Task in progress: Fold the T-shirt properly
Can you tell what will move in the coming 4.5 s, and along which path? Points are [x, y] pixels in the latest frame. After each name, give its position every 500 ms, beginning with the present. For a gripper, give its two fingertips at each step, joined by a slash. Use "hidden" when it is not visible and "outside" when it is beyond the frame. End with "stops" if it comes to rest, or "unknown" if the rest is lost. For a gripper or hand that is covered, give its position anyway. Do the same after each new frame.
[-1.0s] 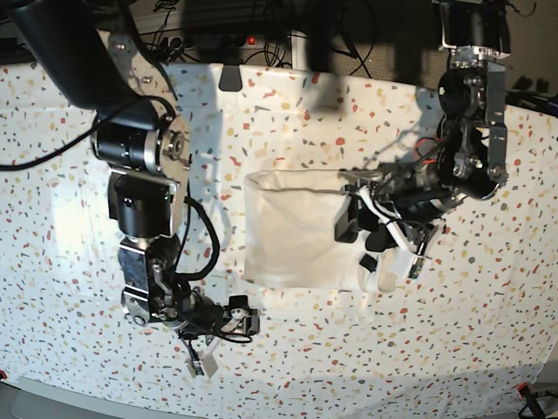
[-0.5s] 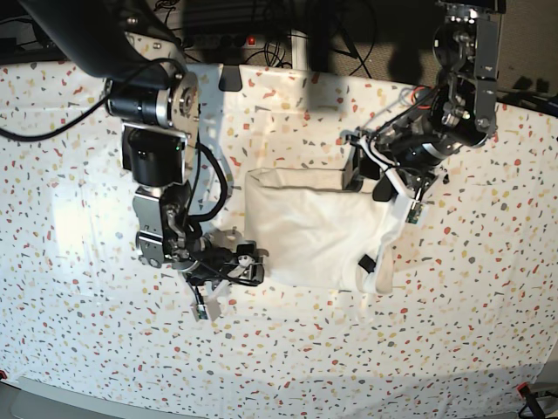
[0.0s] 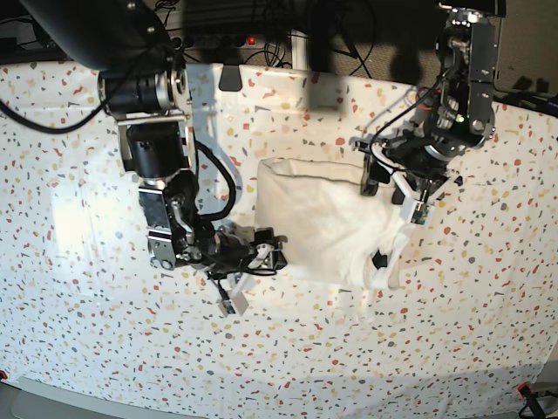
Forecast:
white T-shirt: [331, 224] [335, 219] [337, 216] [340, 213] stops
robot's left gripper: [390, 200]/[364, 192] [397, 224]/[372, 216] [400, 256]/[374, 248] [398, 270]/[372, 261] [451, 248]/[422, 235] [516, 176]/[489, 170] [488, 43]/[465, 33] outside outside outside
robot's right gripper: [301, 252]/[279, 260] [300, 202]/[279, 214] [314, 167]/[294, 181] [316, 199]/[298, 212] [236, 247]/[214, 257] [143, 168]/[118, 183] [110, 41]/[85, 52] outside outside outside

